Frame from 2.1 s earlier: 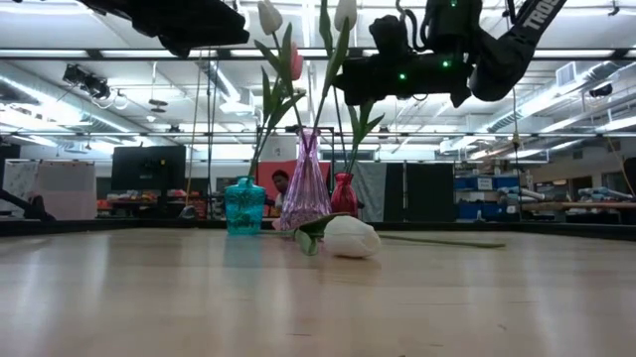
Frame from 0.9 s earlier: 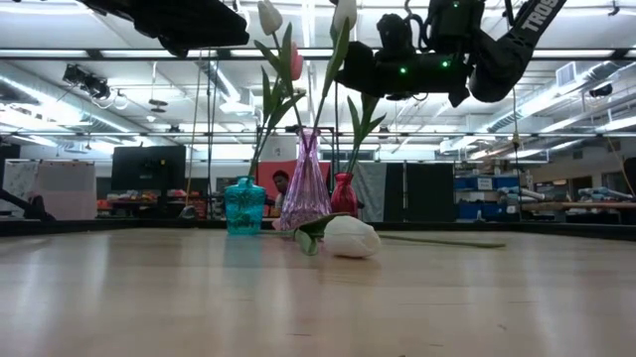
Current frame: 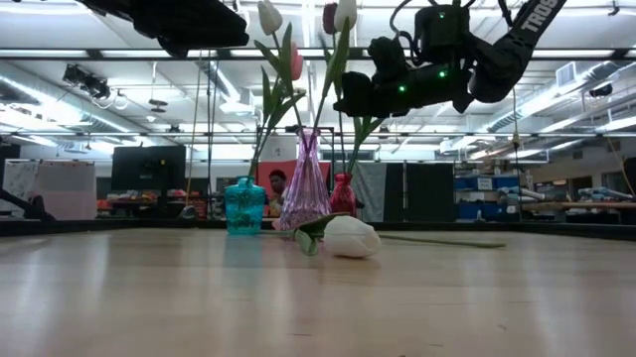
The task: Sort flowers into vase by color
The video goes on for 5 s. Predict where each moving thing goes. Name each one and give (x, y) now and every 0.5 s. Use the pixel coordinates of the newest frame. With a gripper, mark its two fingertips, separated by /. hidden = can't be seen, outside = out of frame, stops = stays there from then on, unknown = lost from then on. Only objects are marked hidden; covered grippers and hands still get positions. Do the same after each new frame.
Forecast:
dark red tulip: (339, 104) (341, 132) stops
pink tulip: (380, 234) (380, 234) (380, 234) (380, 234) (380, 234) (419, 200) (479, 103) (438, 73) (396, 42) (355, 12) (365, 6)
robot's left gripper: (247, 39)/(245, 27) (244, 50)/(241, 38) (243, 52)/(242, 41) (239, 63)/(237, 52) (238, 64)/(237, 53) (235, 60)/(235, 49) (256, 44)/(246, 20) (282, 40)/(278, 18) (295, 33)/(296, 12) (332, 16)/outside (345, 6)/outside
robot's right gripper: (336, 105)/(340, 105) (343, 111)/(352, 114) (380, 127)/(383, 133) (357, 214)/(362, 212) (356, 240)/(359, 239) (418, 196)/(418, 196) (508, 102)/(508, 103) outside outside outside outside

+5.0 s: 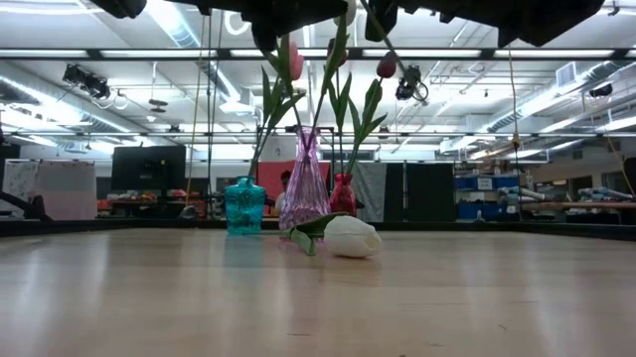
pink tulip: (365, 6) (361, 7) (361, 7) (327, 7) (277, 26) (225, 51) (235, 90) (232, 119) (228, 124) (224, 129) (224, 129)
robot's left gripper: (345, 6)/outside outside outside outside (211, 9)/(211, 9) (226, 60)/(226, 60) (239, 102)/(239, 102) (236, 132)/(238, 131) (213, 127)/(217, 125) (194, 158)/(193, 153) (198, 160)/(189, 157)
robot's right gripper: outside outside outside outside outside outside outside outside outside/(411, 9) (417, 23)/(415, 31) (400, 28)/(399, 36)

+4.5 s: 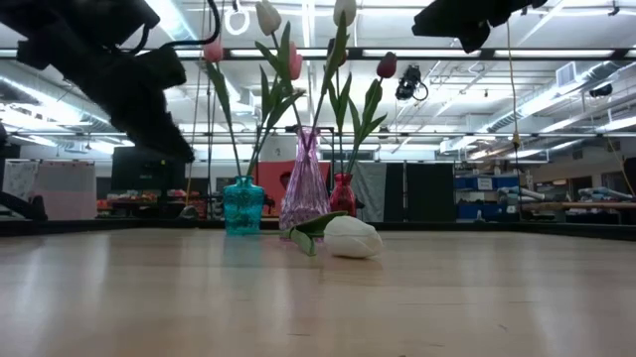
white tulip: (320, 236) (320, 236) (320, 236) (320, 236) (320, 236) (320, 236) (320, 236) (320, 236) (315, 235) (309, 235) (290, 212)
robot's left gripper: (194, 158)/(193, 153) (198, 160)/(189, 157) (221, 138)/(210, 139) (221, 138)/(210, 141) (221, 138)/(211, 141) (244, 155)/(229, 158) (258, 186)/(241, 198) (276, 189)/(260, 200) (293, 225)/(278, 237) (288, 239)/(280, 246) (256, 235)/(255, 236)
robot's right gripper: (417, 23)/(415, 31) (400, 28)/(399, 36) (393, 30)/(395, 37) (392, 30)/(394, 36) (391, 27)/(393, 33) (418, 19)/(417, 27) (427, 28)/(427, 35) (424, 38)/(423, 45) (427, 34)/(425, 41) (432, 25)/(428, 32) (430, 33)/(427, 40)

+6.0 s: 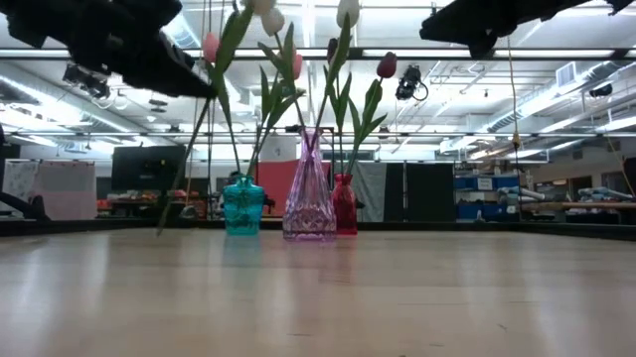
white tulip: (213, 99) (250, 26) (282, 8) (292, 8) (301, 11) (306, 35) (317, 94) (310, 111) stops
robot's left gripper: (214, 97)/(214, 97) (254, 20)/(254, 20) outside outside outside (309, 9)/(309, 9) (320, 92)/(321, 92) (308, 100)/(315, 98) (274, 81)/(277, 76) (230, 42)/(229, 33) (193, 39)/(190, 28)
robot's right gripper: (424, 30)/(422, 37) (413, 49)/(409, 56) (418, 38)/(416, 44) (420, 47)/(419, 53) (420, 46)/(418, 52) (420, 46)/(418, 52) (421, 48)/(419, 54) (421, 49)/(419, 55) (428, 40)/(427, 47) (456, 45)/(455, 51) (497, 25)/(494, 33)

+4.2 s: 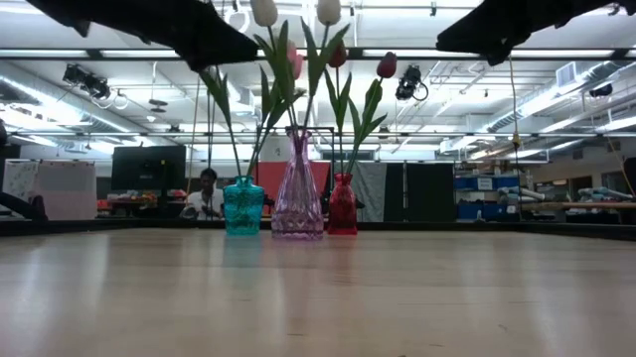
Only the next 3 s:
robot's left gripper: (259, 58)/(261, 51) (211, 36)/(209, 25) (187, 42)/(184, 31) (167, 29)/(162, 19) (162, 29)/(153, 17) (171, 65)/(163, 53) (171, 65)/(163, 51)
robot's right gripper: (438, 40)/(437, 47) (471, 44)/(470, 51) (507, 16)/(505, 21) (506, 34)/(505, 36) (500, 46)/(499, 49) stops

